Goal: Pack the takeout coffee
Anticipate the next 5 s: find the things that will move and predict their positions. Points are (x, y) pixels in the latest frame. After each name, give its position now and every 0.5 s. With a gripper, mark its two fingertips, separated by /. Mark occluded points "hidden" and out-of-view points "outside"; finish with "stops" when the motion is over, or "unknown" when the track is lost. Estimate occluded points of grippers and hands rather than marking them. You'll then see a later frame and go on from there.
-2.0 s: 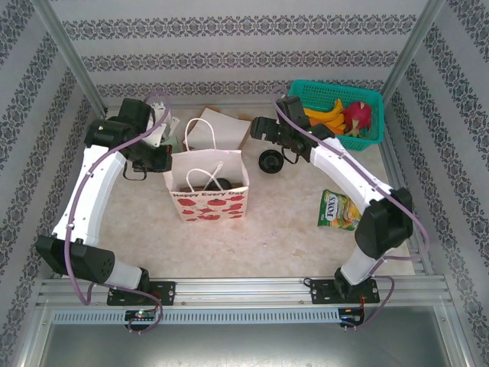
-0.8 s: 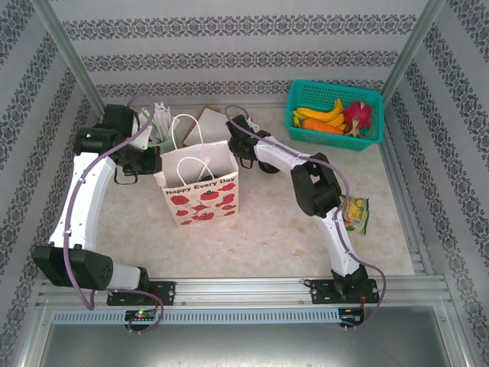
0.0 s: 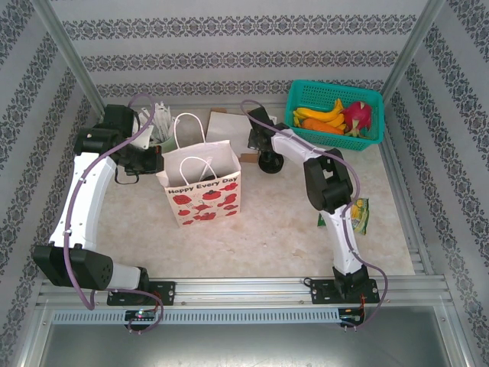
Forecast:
paper gift bag with red print: (202, 180) (208, 180) (213, 179) (213, 179) (212, 179) stops
white paper napkin: (232, 137) (254, 148) (261, 150) (264, 151) (264, 151) (264, 151) (264, 151) (264, 150) (268, 146) (269, 145) (261, 152)
cardboard tray of napkins: (232, 137) (255, 147) (261, 150) stops
black cup lid: (270, 161) (297, 167) (304, 167) stops
robot's left gripper: (162, 168)/(162, 167) (169, 169)/(170, 169) (177, 168)/(178, 168) (173, 164)/(173, 164) (171, 162)/(172, 162) (171, 162)/(172, 162) (171, 162)/(172, 162) (171, 162)/(172, 162) (171, 162)/(172, 162) (172, 162)/(172, 162) (169, 160)/(169, 160)
robot's right gripper: (261, 142)/(262, 143) (284, 151)/(285, 151) (283, 146)/(296, 147) (249, 147)/(273, 149) (250, 153)/(272, 154) (257, 155)/(268, 154) (256, 153)/(267, 152) (258, 150)/(264, 150) (264, 140)/(265, 140) (279, 134)/(279, 134) (263, 145)/(266, 144)

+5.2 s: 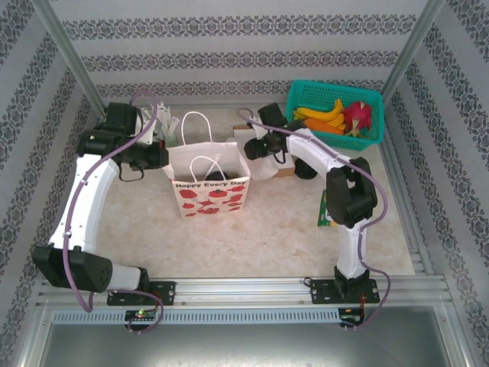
white paper napkin: (256, 157) (253, 160) (247, 162) (245, 162) (243, 161) (256, 150) (271, 136) (250, 129) (223, 134) (215, 135) (207, 145)
robot's left gripper: (167, 160)/(167, 160) (164, 162)/(164, 162) (164, 163)/(164, 163) (164, 163)/(165, 163) (169, 163)/(170, 163) (173, 162)/(173, 162) (166, 153)/(177, 150) (166, 119)/(190, 130) (198, 111)/(213, 136) (199, 125)/(200, 127) (199, 121)/(199, 122)
robot's right gripper: (250, 152)/(262, 148) (254, 164)/(268, 149) (250, 189)/(252, 167) (250, 187)/(251, 166) (253, 169)/(253, 169) (276, 145)/(276, 145) (291, 128)/(292, 127) (274, 107)/(274, 107) (240, 114)/(240, 114) (235, 118)/(235, 118) (207, 138)/(207, 138)

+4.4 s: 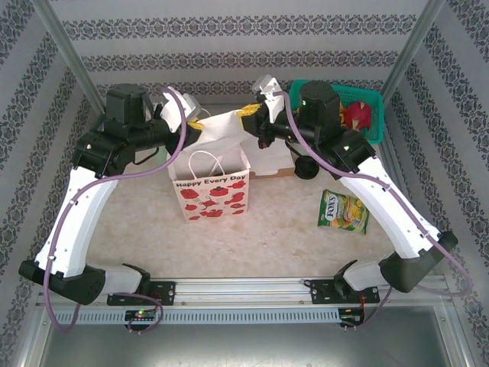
white paper napkin: (217, 133) (209, 143) (200, 153) (199, 161) (198, 163) (197, 162) (197, 160) (194, 157) (189, 161) (188, 164) (196, 170)
robot's left gripper: (199, 123)/(203, 128) (197, 121)/(198, 121) (198, 127)/(198, 127) (198, 144)/(198, 144) (203, 148)/(203, 148) (203, 148)/(203, 148) (197, 142)/(205, 149) (137, 136)/(170, 133) (123, 171)/(151, 155) (140, 187)/(165, 170) (140, 180)/(165, 163)
robot's right gripper: (238, 116)/(238, 115) (214, 136)/(214, 135) (198, 142)/(198, 141) (203, 156)/(205, 149) (199, 165)/(200, 146) (197, 158)/(197, 156) (198, 153)/(199, 151) (195, 150)/(195, 149) (187, 168)/(188, 167) (188, 179)/(194, 168) (203, 165)/(213, 145)

